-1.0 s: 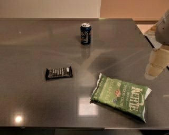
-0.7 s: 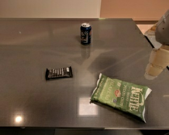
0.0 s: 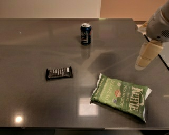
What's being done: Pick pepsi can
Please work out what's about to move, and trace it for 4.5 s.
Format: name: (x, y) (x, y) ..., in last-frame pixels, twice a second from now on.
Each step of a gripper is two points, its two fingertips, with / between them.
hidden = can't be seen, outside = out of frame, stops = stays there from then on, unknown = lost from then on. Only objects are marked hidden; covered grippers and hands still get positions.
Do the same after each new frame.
blue pepsi can: (86, 34) (86, 34) (86, 34) (86, 34) (86, 34) (86, 34) (86, 34) (84, 34) (84, 31) (86, 28)
robot gripper: (139, 68)/(139, 30) (128, 59)/(132, 27) (117, 49)/(124, 25) (105, 45)/(115, 24) (95, 43)/(105, 24) (85, 42)/(97, 25) (78, 40)/(88, 26) (78, 35)/(82, 29) (79, 33)/(82, 27) (81, 29)/(83, 23)

